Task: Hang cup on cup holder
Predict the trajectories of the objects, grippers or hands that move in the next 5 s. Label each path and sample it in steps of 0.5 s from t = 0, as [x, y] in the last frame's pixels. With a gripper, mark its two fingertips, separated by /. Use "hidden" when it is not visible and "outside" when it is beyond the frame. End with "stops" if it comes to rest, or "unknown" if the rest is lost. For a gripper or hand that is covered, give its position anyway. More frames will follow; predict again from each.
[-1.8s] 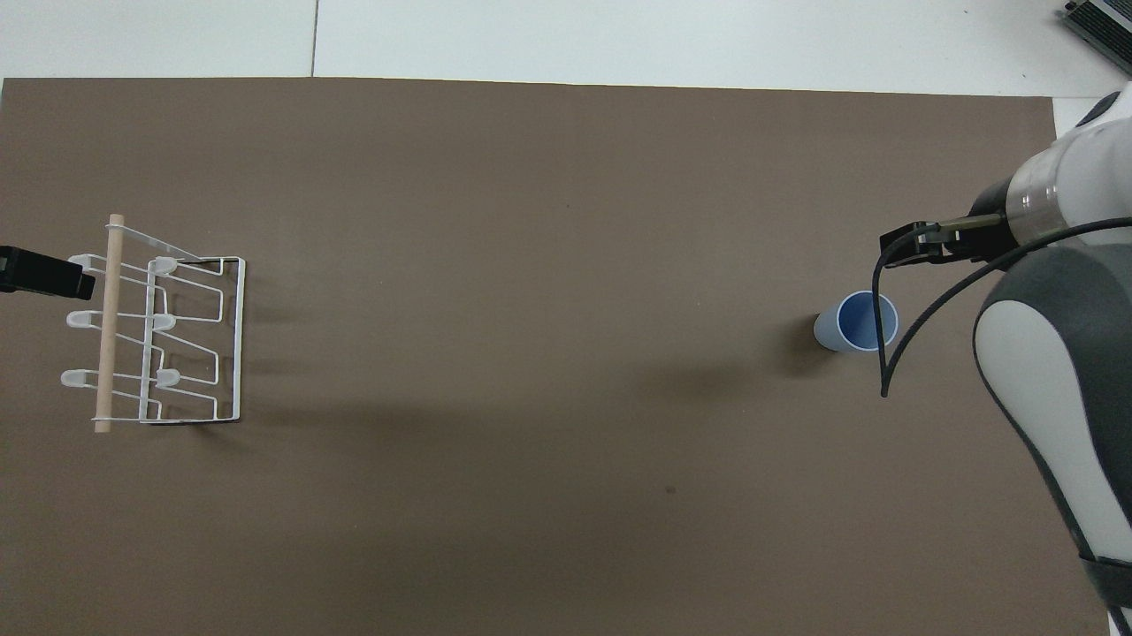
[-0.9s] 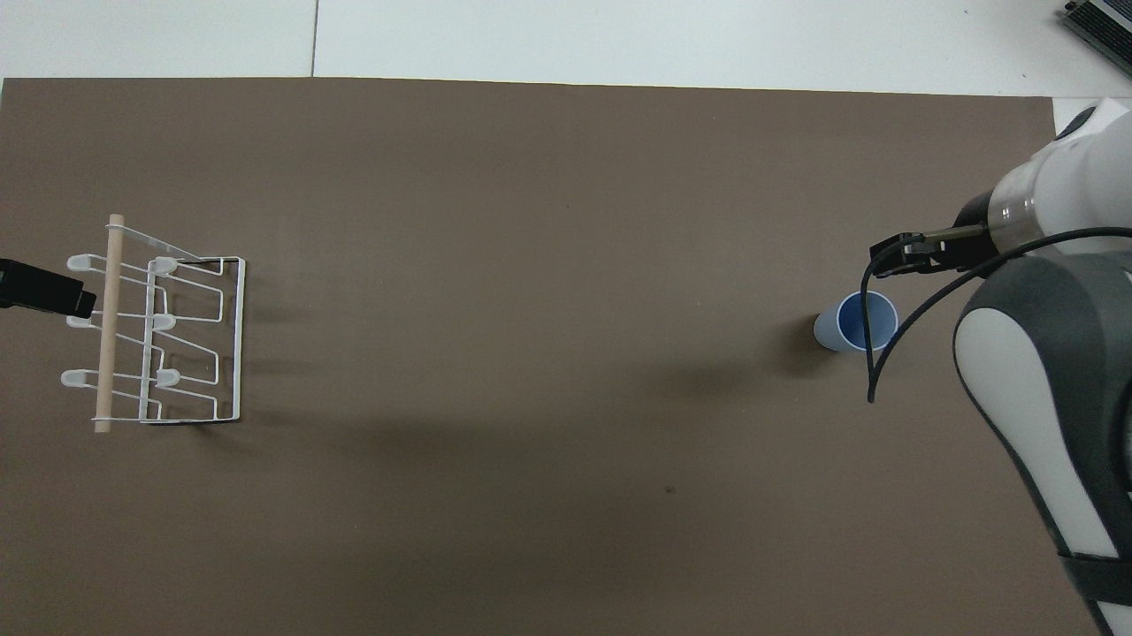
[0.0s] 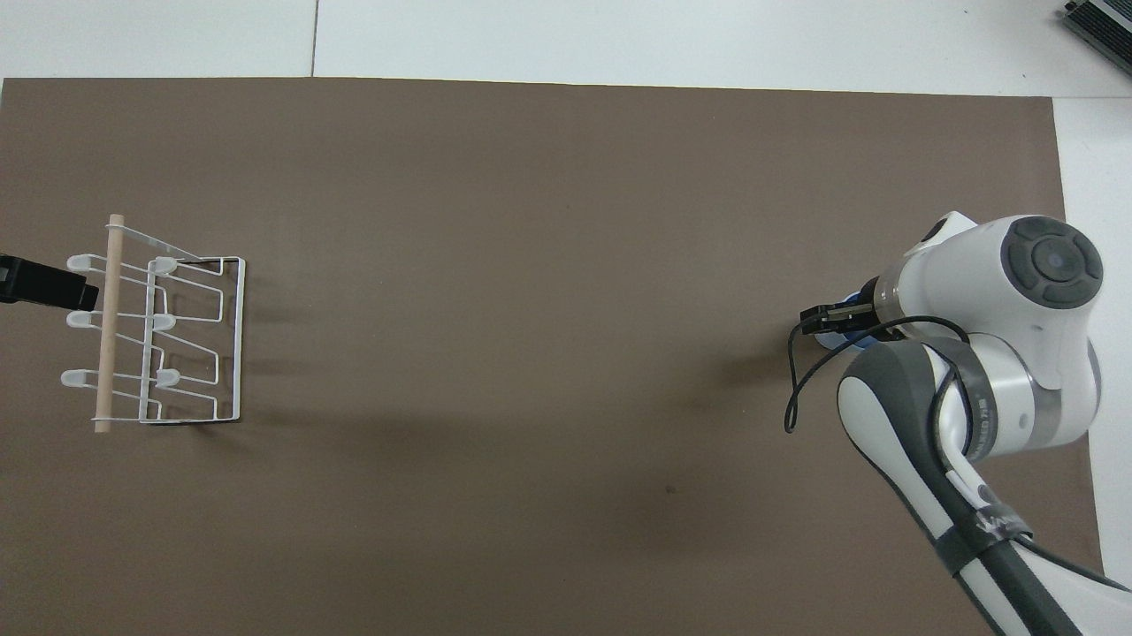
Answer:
light blue cup: [856, 323] [856, 323] [858, 322] [876, 312] [908, 294] [852, 305] [678, 303] [544, 301] [527, 302] stops
robot's left gripper: [95, 299]/outside [98, 302]/[3, 287] [98, 303]/[3, 287] [99, 303]/[4, 287] [95, 302]/outside [101, 297]/[5, 281] [105, 291]/[10, 274] [139, 279]/[47, 249] [179, 275]/[124, 196] [297, 287]/[270, 188] [403, 306]/[392, 201]
robot's right gripper: [875, 320]/[816, 326] [855, 329]/[812, 333] [835, 331]/[832, 331] [857, 321]/[853, 321] [900, 295]/[896, 295] [851, 312]/[847, 312] [670, 293]/[666, 292] [538, 265]/[536, 260] [540, 260]/[539, 255] [542, 253]/[540, 248] [531, 260]/[530, 255]

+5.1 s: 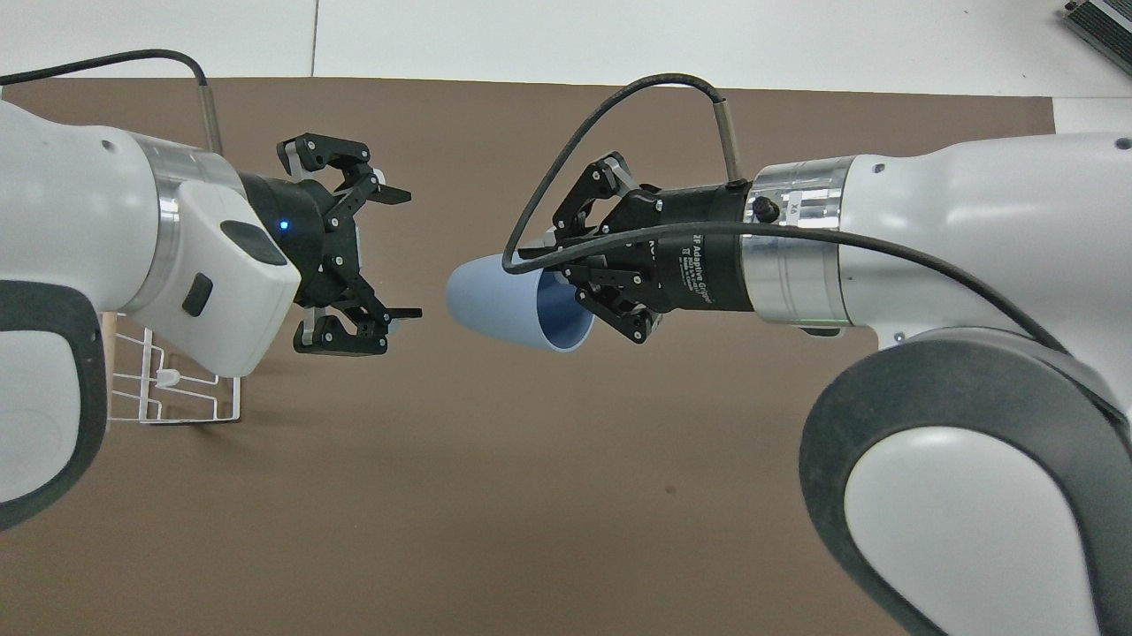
light blue cup: [520, 302] [520, 302] [520, 300] [519, 297] [487, 281] [363, 235] [240, 224] [165, 206] hidden [73, 210] [74, 227]
robot's left gripper: [411, 307]/[401, 202] [477, 332]/[466, 227] [512, 336]/[502, 252] [511, 333]/[502, 255] [483, 320]/[472, 244] [356, 277]/[342, 203] [211, 263]/[202, 191] [127, 234]/[123, 167] [106, 216]/[112, 151] [79, 246]/[84, 181] [74, 271]/[79, 207]
robot's right gripper: [532, 260]/[530, 255] [532, 260]/[530, 255] [532, 258]/[531, 253] [531, 259]/[529, 254] [542, 284]/[523, 227] [544, 284]/[523, 240] [629, 296]/[609, 294] [793, 276]/[772, 285] [938, 260]/[916, 268] [918, 297]/[867, 307] [943, 306]/[853, 320]

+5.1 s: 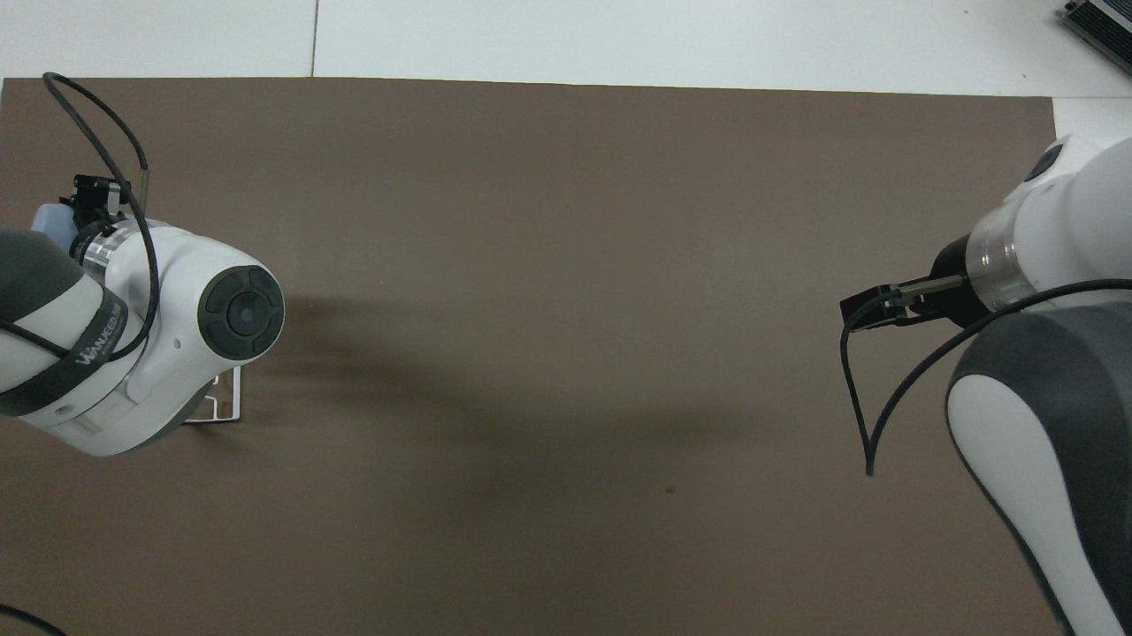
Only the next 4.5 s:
light blue cup: [74, 230] [80, 240] [92, 246] [205, 276] hidden [205, 276] stops
robot's left gripper: [74, 271]/[78, 208] [77, 277]/[78, 215] [81, 282]/[82, 220] [83, 292]/[75, 214] [107, 323]/[52, 253] [130, 338]/[45, 290] [120, 329]/[25, 301] [101, 312]/[3, 295] [99, 318]/[1, 302] [72, 317]/outside

